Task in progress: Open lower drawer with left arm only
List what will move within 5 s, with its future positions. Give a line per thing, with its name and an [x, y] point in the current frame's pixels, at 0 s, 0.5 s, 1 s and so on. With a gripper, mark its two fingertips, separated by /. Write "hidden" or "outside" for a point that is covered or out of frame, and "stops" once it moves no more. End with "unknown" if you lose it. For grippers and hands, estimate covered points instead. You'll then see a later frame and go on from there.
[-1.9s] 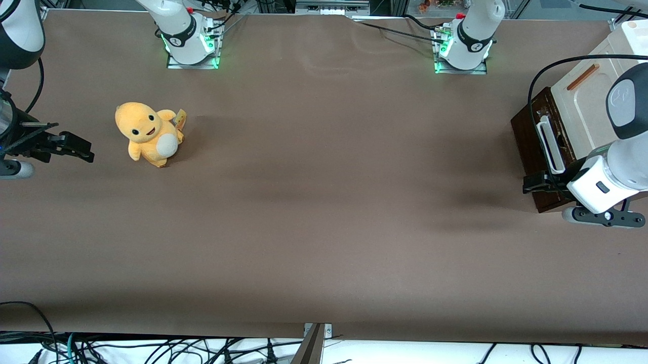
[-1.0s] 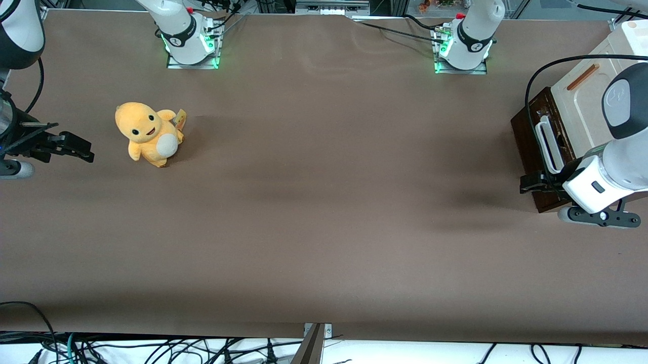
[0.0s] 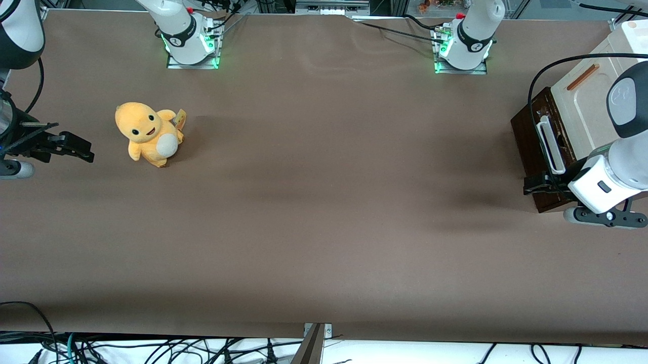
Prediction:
gripper: [526, 191]/[564, 195] [525, 189]/[563, 193] [524, 174]/[564, 176] [513, 164]/[554, 160] [511, 164]/[550, 156] [508, 162]/[543, 151] [505, 163]/[535, 151] [509, 163]/[536, 151] [513, 161]/[537, 150] [517, 159]/[538, 149] [524, 159]/[545, 149]

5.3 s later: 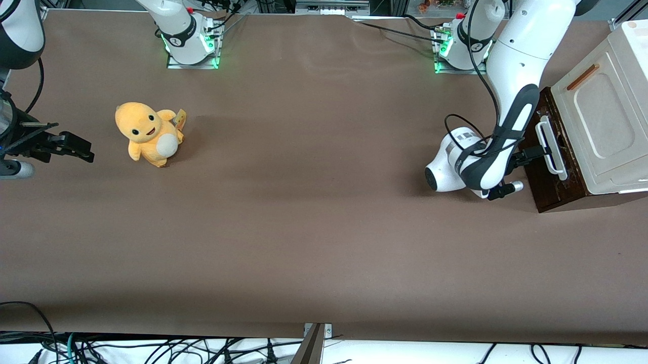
brown wooden drawer with white handle: [565, 148] [565, 148] [565, 148] [565, 148] [565, 148] [565, 148] [565, 148] [563, 148] [560, 148] [555, 148] [552, 148]
gripper: [529, 160]/[550, 149] [533, 160]/[553, 149] [539, 158]/[557, 148] [544, 156]/[559, 149] [548, 155]/[557, 150] [550, 154]/[556, 151] [551, 153]/[555, 151] [549, 154]/[553, 151] [543, 153]/[547, 151] [537, 153]/[541, 151] [533, 153]/[537, 151]

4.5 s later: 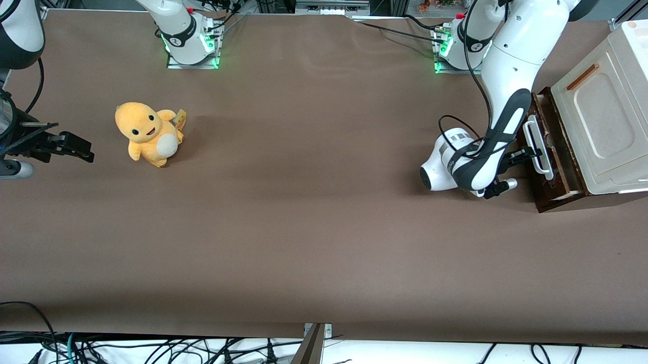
brown wooden drawer with white handle: [555, 148] [552, 148] [550, 148] [548, 148] [545, 147] stops
gripper: [537, 153]/[541, 151] [534, 153]/[538, 151] [531, 153]/[535, 151] [528, 153]/[532, 151] [525, 153]/[529, 150] [521, 151]/[525, 149] [520, 151]/[524, 149] [520, 151]/[523, 149] [515, 149]/[521, 144] [505, 152]/[523, 141] [490, 156]/[513, 145]

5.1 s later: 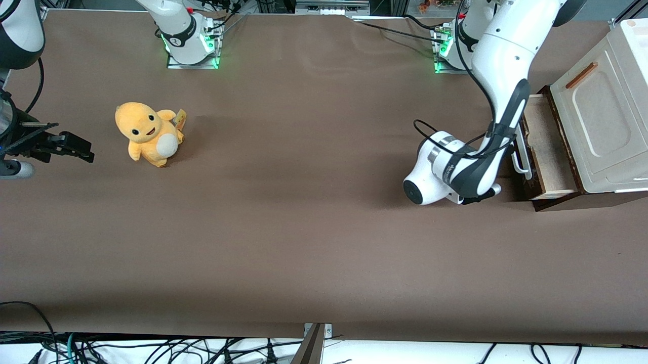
gripper: [489, 157]/[512, 147] [483, 158]/[510, 148] [482, 162]/[511, 151] [483, 163]/[517, 154] [491, 162]/[530, 156] [496, 159]/[538, 152] [500, 155]/[542, 147] [505, 155]/[549, 150] [527, 157]/[573, 157] [529, 160]/[574, 160] [535, 159]/[580, 160]

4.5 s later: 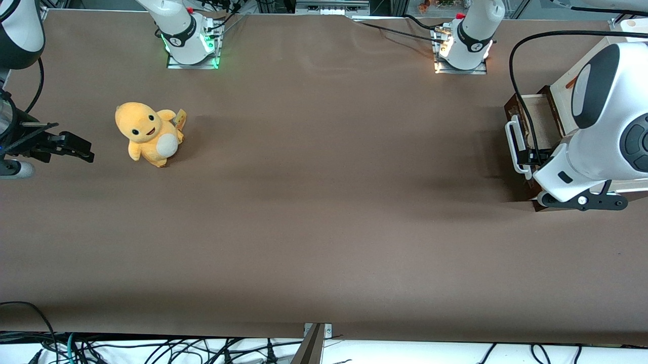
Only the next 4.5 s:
gripper: [529, 160]/[574, 160] [533, 159]/[578, 160] [541, 161]/[586, 165] [546, 168]/[587, 173] [537, 182]/[575, 188] [541, 183]/[580, 189] stops

